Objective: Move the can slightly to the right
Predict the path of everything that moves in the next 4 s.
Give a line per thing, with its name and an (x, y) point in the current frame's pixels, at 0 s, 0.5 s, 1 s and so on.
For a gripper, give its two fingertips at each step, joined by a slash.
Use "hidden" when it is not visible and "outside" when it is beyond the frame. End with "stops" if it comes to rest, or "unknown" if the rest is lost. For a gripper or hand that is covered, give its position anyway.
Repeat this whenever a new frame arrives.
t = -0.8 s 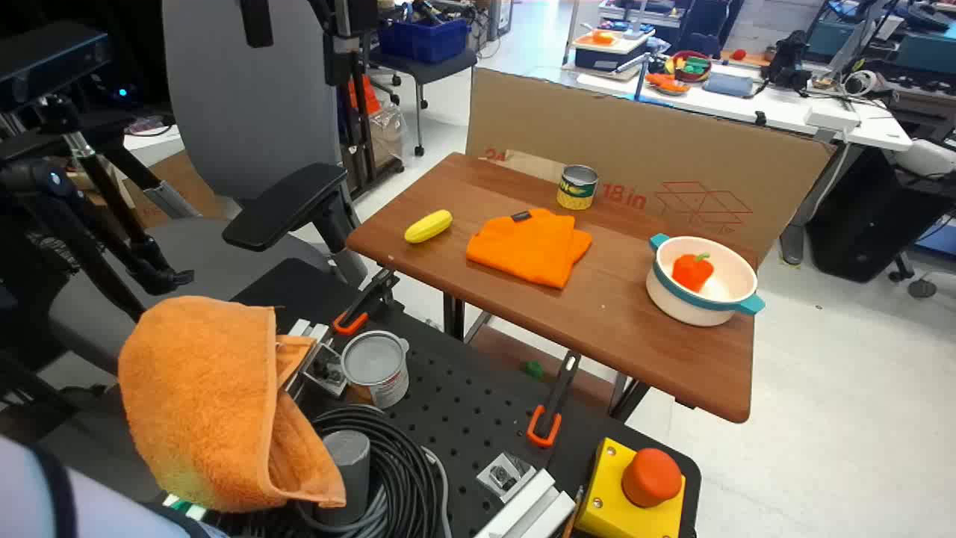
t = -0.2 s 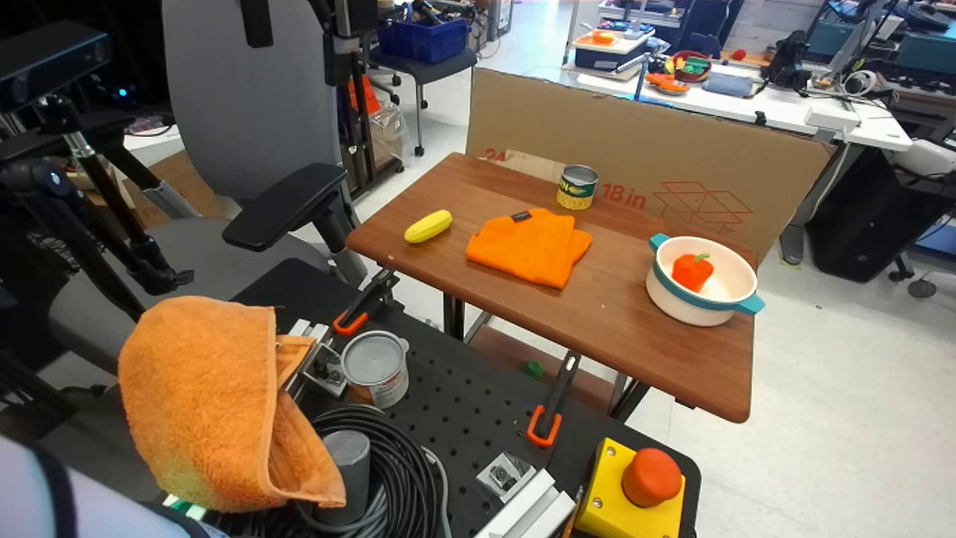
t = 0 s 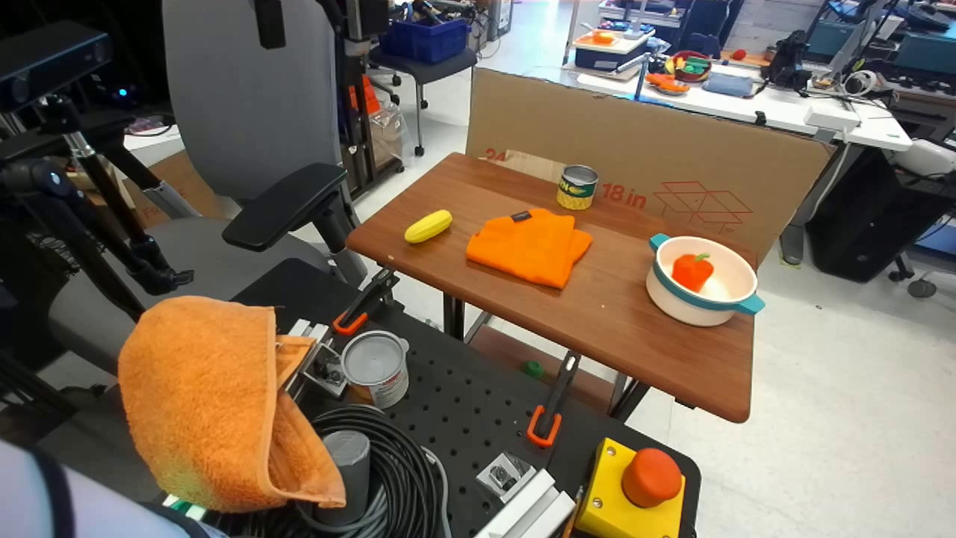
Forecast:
yellow and green can: (577, 187) (577, 187) (577, 187) (577, 187) (577, 187) (579, 187) (593, 189) (607, 191) (615, 193)
robot gripper: (273, 45)/(353, 84) (412, 53)/(465, 91) (476, 79)/(523, 111) (485, 106)/(530, 135) (494, 133)/(537, 159) (506, 151)/(549, 175) (536, 136)/(583, 159) (566, 121)/(617, 144) (584, 112)/(638, 134)

